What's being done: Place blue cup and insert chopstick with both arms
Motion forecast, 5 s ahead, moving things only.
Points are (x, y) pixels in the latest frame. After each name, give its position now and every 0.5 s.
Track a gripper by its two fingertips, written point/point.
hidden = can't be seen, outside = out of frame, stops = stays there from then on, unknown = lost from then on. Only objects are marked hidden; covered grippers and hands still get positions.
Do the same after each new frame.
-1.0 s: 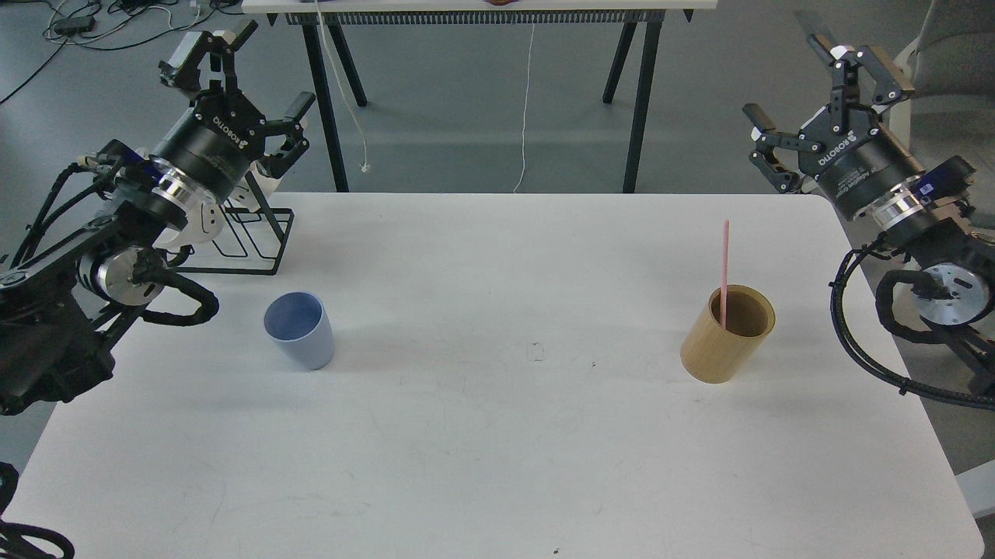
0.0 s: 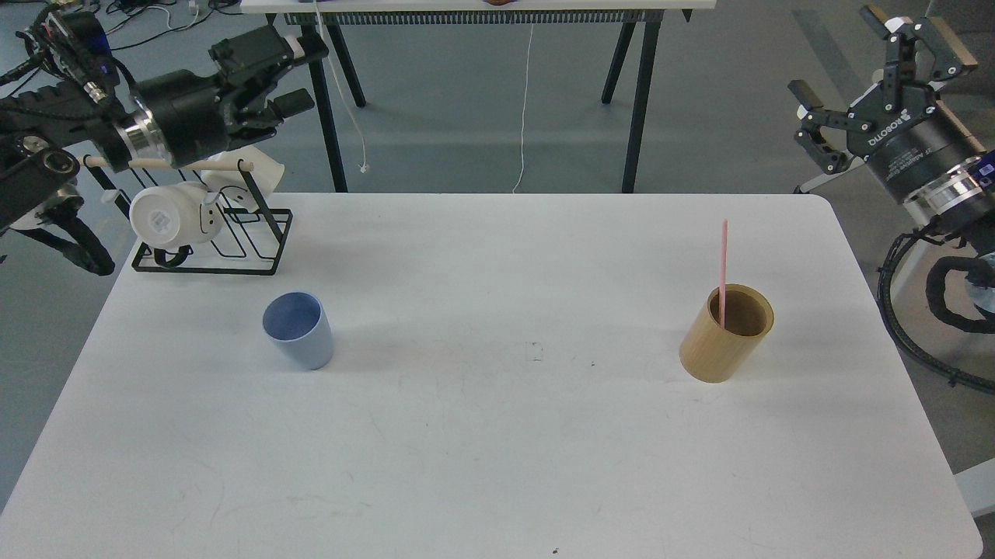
blue cup: (300, 331) (300, 331) (300, 331) (300, 331) (320, 309) (455, 273) (483, 265) (470, 282) (478, 298) stops
robot's left gripper: (324, 57)/(307, 103) (298, 267)/(248, 251) (288, 315)/(240, 300) (285, 305)/(265, 298) (293, 281)/(293, 281) (436, 192)/(436, 192) (479, 227)/(479, 227) (440, 253)/(440, 253) (461, 270)/(455, 266) (502, 265)/(460, 244) (455, 23)/(447, 82)
robot's right gripper: (868, 13)/(801, 80) (874, 20)/(808, 87) (872, 26)/(807, 92) (880, 38)/(816, 103) (884, 38)/(819, 103) (968, 11)/(895, 73) outside/(950, 76) outside/(949, 77) outside/(944, 80) (991, 26)/(927, 87) (825, 29)/(846, 58)

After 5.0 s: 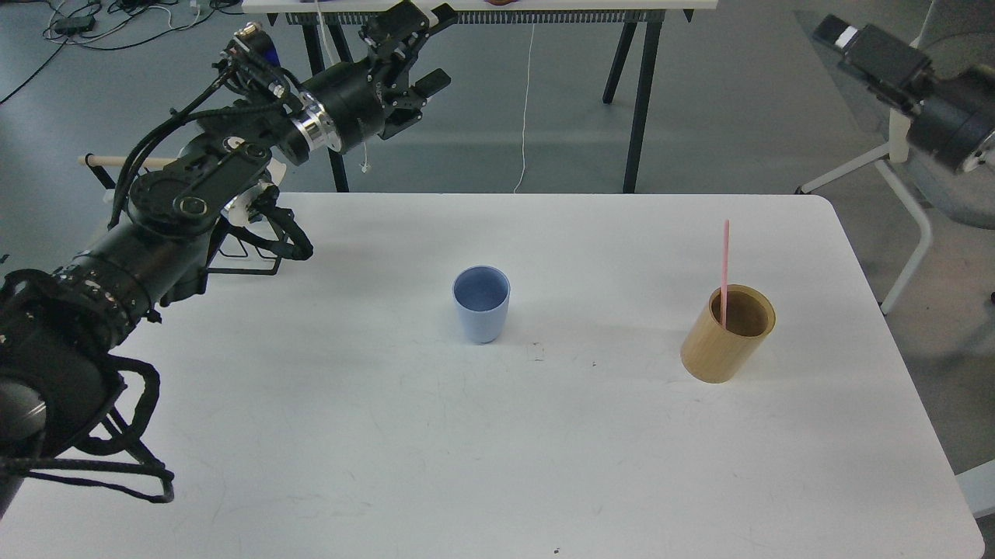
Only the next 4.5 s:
blue cup: (480, 304) (480, 304) (480, 304) (480, 304) (480, 304) (480, 304) (480, 304) (494, 310) (500, 315) (501, 315)
pink chopstick: (723, 290) (723, 290) (723, 290) (725, 272) (754, 100) (523, 179) (498, 243) (519, 261) (507, 275) (507, 275)
robot's left gripper: (433, 14)/(434, 78) (334, 41)/(362, 104) (337, 70)/(363, 131) (337, 74)/(364, 134) (340, 97)/(364, 155) (300, 164)/(322, 216) (301, 170)/(324, 223) (301, 173)/(324, 225) (305, 173)/(327, 226) (295, 146)/(320, 200)
robot's right gripper: (805, 55)/(834, 74) (724, 227)/(764, 215) (696, 244)/(706, 241) (715, 223)/(715, 223) outside (520, 108)/(520, 108) (492, 178)/(492, 178) (503, 200)/(512, 197) (477, 177)/(518, 174) (728, 18)/(696, 81)

